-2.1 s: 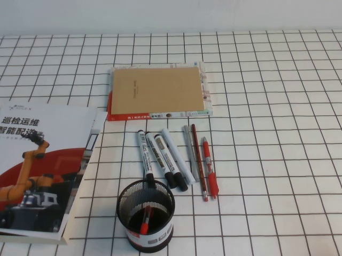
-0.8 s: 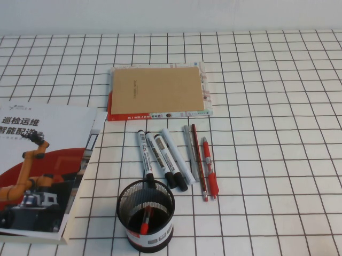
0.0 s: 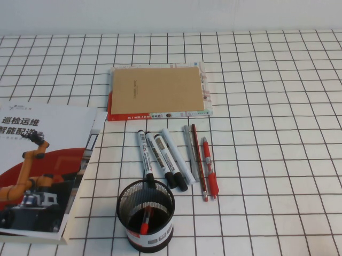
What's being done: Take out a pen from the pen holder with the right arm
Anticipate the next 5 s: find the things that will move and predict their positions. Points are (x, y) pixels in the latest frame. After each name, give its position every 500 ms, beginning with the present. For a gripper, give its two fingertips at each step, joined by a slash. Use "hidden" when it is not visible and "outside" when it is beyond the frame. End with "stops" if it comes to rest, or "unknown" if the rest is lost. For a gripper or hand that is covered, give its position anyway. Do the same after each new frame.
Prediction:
black robot gripper: outside outside outside outside (302, 195)/(303, 186) (197, 179)/(197, 170) (170, 218)/(190, 192) (137, 247)/(159, 210) (133, 254)/(155, 215) (130, 242)/(147, 204) (130, 231)/(142, 198)

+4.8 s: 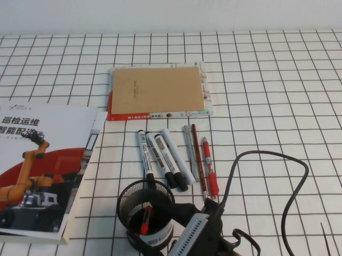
black marker with red cap: (146, 220) (144, 218) (143, 215) (158, 199) (196, 162) (233, 144) (242, 164) (243, 182) (225, 178) (214, 166) (213, 163)
black mesh pen holder: (146, 215) (141, 216) (135, 218) (132, 217) (132, 216) stops
black robot gripper: (127, 233)/(141, 196) (135, 228)/(145, 200) (142, 223)/(149, 205) (163, 201)/(168, 191) (202, 156)/(211, 147) (238, 130)/(248, 123) (246, 145)/(249, 135) (241, 154)/(238, 142) (220, 148)/(215, 140) (210, 140)/(204, 135) (209, 138)/(203, 134)

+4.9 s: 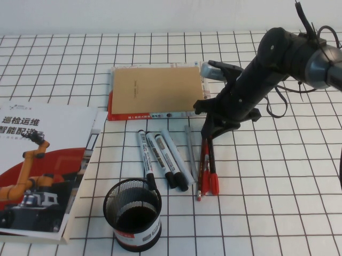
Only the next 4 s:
black marker with red cap: (212, 163) (216, 160) (219, 160) stops
black robot gripper: (208, 139)/(203, 134) (211, 137)/(204, 133) (218, 132)/(204, 131) (221, 116)/(211, 105) (282, 157)/(277, 145) outside outside outside outside

